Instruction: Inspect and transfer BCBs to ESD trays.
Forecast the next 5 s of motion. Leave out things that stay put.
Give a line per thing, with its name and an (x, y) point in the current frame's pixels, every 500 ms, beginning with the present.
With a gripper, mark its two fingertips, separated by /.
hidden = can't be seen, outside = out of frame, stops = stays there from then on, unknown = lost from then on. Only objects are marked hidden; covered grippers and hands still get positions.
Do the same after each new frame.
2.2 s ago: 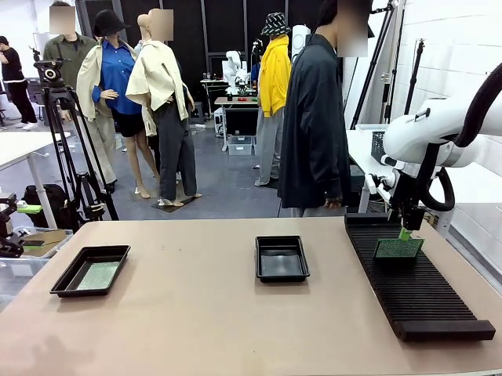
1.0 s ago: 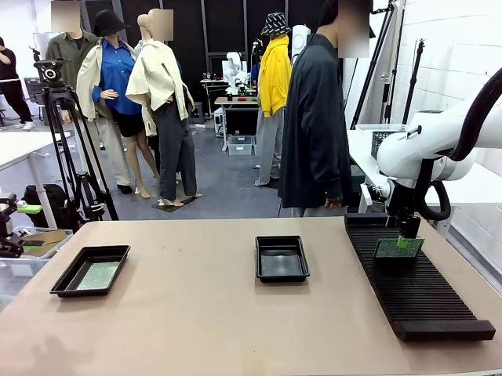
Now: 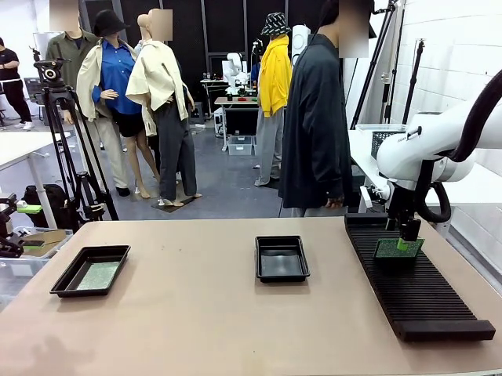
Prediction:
green circuit board: (398, 248) (398, 248) (397, 246) (399, 238) (400, 231) (396, 219) (378, 218) (351, 216) (331, 211) (309, 211) (294, 214)
robot's right gripper: (391, 230)/(401, 248) (392, 236)/(400, 249) (395, 243)/(397, 246) (396, 245)/(396, 246) (399, 233)/(399, 233) (394, 216)/(394, 217) (376, 219)/(376, 219) (348, 211)/(347, 211) (334, 208)/(333, 208) (310, 206)/(310, 206) (292, 212)/(292, 212)

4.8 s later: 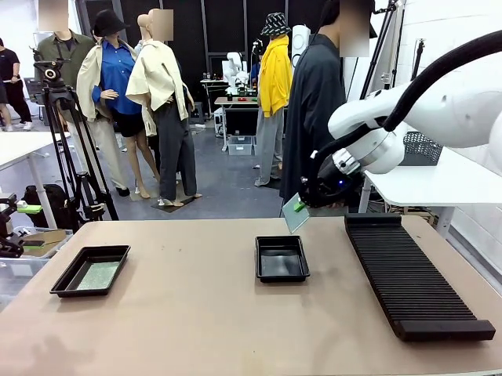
green circuit board: (296, 213) (291, 216) (287, 218) (282, 219) (280, 232) (276, 244) (275, 249) (275, 253) (275, 256) (277, 259) (278, 262)
robot's right gripper: (298, 209)/(297, 209) (285, 216)/(285, 216) (285, 216)/(285, 215) (283, 216)/(283, 215) (282, 225)/(281, 225) (277, 240)/(276, 240) (275, 245)/(274, 244) (276, 245)/(273, 243) (288, 245)/(272, 235) (302, 247)/(274, 233) (303, 248)/(275, 235)

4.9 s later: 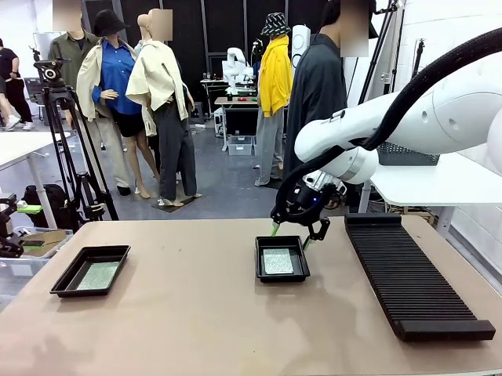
robot's right gripper: (303, 248)/(274, 235) (303, 248)/(275, 235) (303, 248)/(275, 235) (303, 248)/(275, 235) (303, 248)/(275, 235) (303, 248)/(275, 234) (316, 227)/(289, 209) (361, 218)/(340, 194) (405, 226)/(390, 199) (420, 228)/(406, 200) (419, 228)/(405, 200)

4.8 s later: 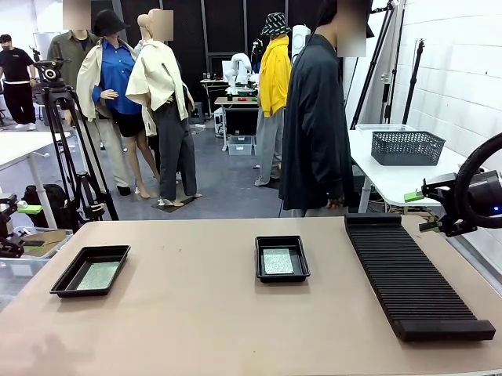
robot's left gripper: (40, 212)/(43, 244) (70, 201)/(68, 233) (112, 184)/(103, 214) (155, 177)/(140, 204) (186, 185)/(167, 208) (208, 198)/(186, 219) (204, 197)/(183, 218) (205, 197)/(184, 218) (227, 198)/(204, 217) (255, 223)/(228, 237) (270, 237)/(240, 246)
robot's right gripper: (419, 228)/(405, 200) (423, 227)/(414, 198) (429, 228)/(427, 199) stops

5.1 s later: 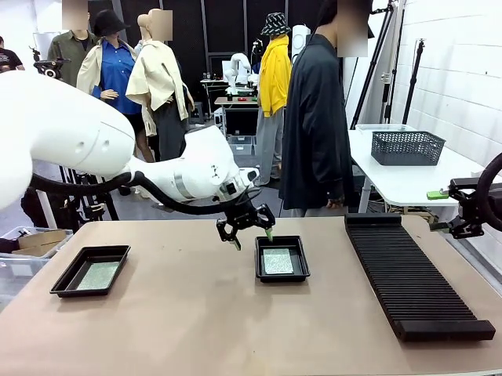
green circuit board: (278, 262) (278, 262) (278, 262) (277, 261) (276, 261) (275, 261) (268, 260) (250, 257) (224, 258) (200, 263) (182, 269)
black plastic tray: (281, 259) (281, 259) (281, 259) (280, 259) (279, 259) (278, 259) (272, 258) (252, 255) (223, 256) (196, 260) (176, 266)
robot's left gripper: (271, 240)/(242, 249) (275, 252)/(246, 259) (274, 251)/(246, 257) (267, 255)/(253, 259) (258, 257)/(257, 257) (257, 258)/(257, 258) (256, 257)/(255, 257) (231, 251)/(231, 251) (203, 252)/(202, 252) (179, 255)/(178, 255) (157, 262)/(156, 262)

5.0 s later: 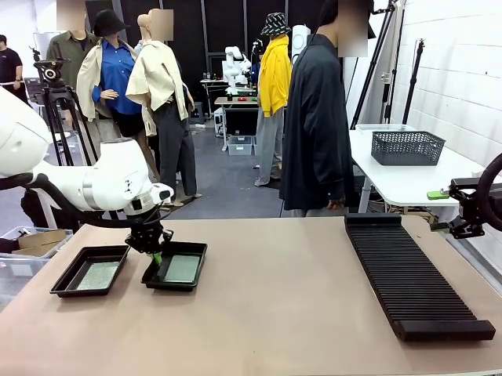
green circuit board: (182, 269) (168, 271) (166, 272) stops
black plastic tray: (176, 266) (161, 268) (159, 269) stops
robot's left gripper: (157, 262)/(156, 262) (143, 263)/(142, 263) (139, 264)/(138, 264) (144, 264)/(129, 264) (151, 253)/(121, 255) (151, 248)/(119, 251) (152, 249)/(119, 251) (152, 249)/(119, 252) (152, 249)/(119, 252) (152, 249)/(119, 252) (155, 245)/(123, 251)

